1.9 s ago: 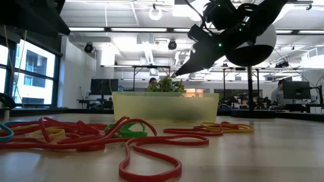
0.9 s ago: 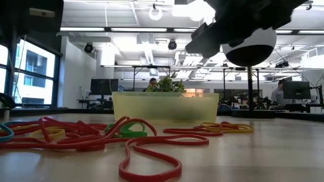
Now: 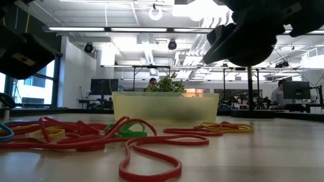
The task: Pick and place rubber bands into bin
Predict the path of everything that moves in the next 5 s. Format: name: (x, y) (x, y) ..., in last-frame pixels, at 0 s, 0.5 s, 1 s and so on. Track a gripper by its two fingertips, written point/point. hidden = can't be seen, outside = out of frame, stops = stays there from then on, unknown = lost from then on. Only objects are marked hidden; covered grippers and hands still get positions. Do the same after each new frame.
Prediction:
blue rubber band: (7, 130) (7, 130) (7, 130) (7, 130) (7, 130) (7, 131) (7, 132) (7, 131) (39, 105) (109, 77) (142, 73)
robot's left gripper: outside outside outside (2, 97)/outside (2, 113)/outside outside outside outside (32, 69)/(32, 69) (112, 30)/(112, 30) (148, 41)/(148, 41)
robot's right gripper: (211, 59)/(203, 62) (219, 68)/(210, 68) (219, 68)/(210, 68) (219, 68)/(210, 68) (219, 69)/(211, 69) (217, 70)/(210, 70) (217, 70)/(210, 70) (218, 71)/(210, 71) (221, 76)/(214, 75) stops

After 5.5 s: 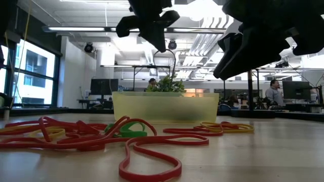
yellow rubber band: (227, 127) (227, 127) (227, 127) (227, 127) (227, 127) (227, 127) (227, 125) (225, 117) (217, 79) (224, 81) (216, 93)
red rubber band: (201, 129) (201, 129) (201, 129) (201, 129) (201, 129) (200, 129) (199, 129) (199, 124) (201, 102) (213, 117) (220, 129)
robot's left gripper: (162, 46)/(162, 46) (163, 51)/(161, 52) (156, 54)/(148, 55) (112, 35)/(102, 32) (45, 41)/(30, 39) (23, 13)/(9, 15) outside outside outside outside outside
robot's right gripper: (220, 78)/(214, 77) (218, 78)/(213, 77) (220, 81)/(215, 80) (233, 106)/(225, 104) (214, 107)/(208, 105) (208, 115)/(203, 113) (208, 133)/(204, 130) (208, 126)/(208, 126) (199, 57)/(199, 57) (210, 56)/(209, 57) (213, 61)/(212, 61)

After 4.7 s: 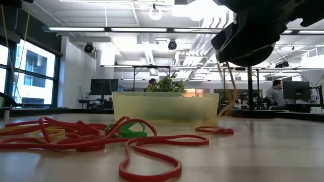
yellow rubber band: (226, 89) (209, 95) (195, 72) (183, 53) hidden hidden hidden hidden hidden hidden hidden
red rubber band: (215, 130) (223, 128) stops
robot's left gripper: outside outside outside outside outside outside outside outside (62, 59)/(49, 61) (45, 80)/(28, 81) (44, 105)/(28, 106)
robot's right gripper: (218, 60)/(216, 61) (204, 58)/(204, 58) (180, 13)/(180, 13) (168, 31)/(168, 31) (164, 73)/(164, 73) (163, 82)/(163, 82) (177, 91)/(178, 90) (166, 79)/(166, 78) (165, 77)/(164, 77) (173, 65)/(166, 64) (180, 61)/(174, 59)

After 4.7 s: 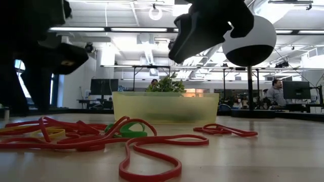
red rubber band: (40, 128) (40, 128) (40, 129) (42, 128) (52, 115) (75, 86) (93, 54) (96, 25) hidden hidden hidden
yellow rubber band: (34, 132) (34, 132) (34, 133) (35, 133) (42, 132) (60, 128) (74, 124) stops
red rubber band: (73, 125) (73, 125) (73, 125) (73, 125) (77, 125) (86, 122) (93, 121) stops
robot's left gripper: (43, 99)/(26, 100) (41, 111)/(25, 113) (34, 116)/(15, 118) (23, 119)/(22, 120) (52, 93)/(52, 93) (93, 23)/(93, 23) (92, 18)/(92, 18) (115, 2)/(115, 2) (142, 38)/(142, 38) (148, 65)/(147, 66) (146, 42)/(140, 43)
robot's right gripper: (176, 62)/(169, 60) (181, 62)/(175, 59) (180, 62)/(175, 59) (181, 63)/(176, 60) (185, 66)/(180, 63) (187, 68)/(183, 66) (189, 69)/(186, 67) (189, 68)/(185, 66) (197, 62)/(192, 61) (208, 59)/(202, 60) (216, 107)/(211, 105)

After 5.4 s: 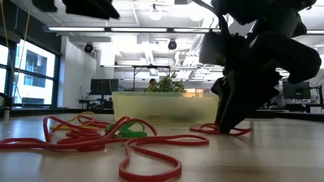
red rubber band: (220, 129) (216, 126) (204, 102) (192, 79) (187, 74) (185, 86) hidden hidden hidden hidden hidden
robot's left gripper: (118, 11)/(110, 12) (96, 4)/(88, 4) (62, 19)/(50, 19) (49, 26)/(35, 25) (49, 41)/(35, 41) (51, 52)/(37, 54) (52, 52)/(38, 54) (58, 70)/(46, 73) (80, 95)/(71, 97) (88, 98)/(80, 99) (91, 98)/(83, 100)
robot's right gripper: (223, 134)/(218, 133) (218, 123)/(217, 122) (206, 69)/(206, 69) (191, 40)/(191, 40) (176, 42)/(176, 42) (178, 62)/(178, 62) (179, 78)/(179, 78) (177, 70)/(176, 72) (185, 53)/(181, 56) (202, 36)/(196, 40) (204, 34)/(197, 38)

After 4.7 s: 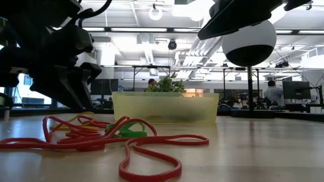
yellow rubber band: (74, 122) (74, 122) (74, 123) (75, 122) (89, 108) (144, 61) hidden hidden hidden hidden hidden
robot's left gripper: (88, 100)/(79, 102) (92, 99)/(84, 100) (92, 105)/(84, 106) (86, 107)/(86, 107) (105, 87)/(105, 87) (147, 22)/(147, 22) (160, 34)/(160, 34) (157, 69)/(157, 69) (158, 72)/(156, 73) (114, 67)/(100, 66) (105, 82)/(96, 84)
robot's right gripper: (204, 34)/(197, 38) (204, 34)/(197, 38) (204, 35)/(197, 38) (204, 35)/(197, 38) (204, 36)/(198, 39) (214, 45)/(207, 48) (237, 30)/(226, 36) (249, 25)/(236, 32) (248, 27)/(236, 33) (236, 59)/(228, 61) (226, 60)/(219, 63)

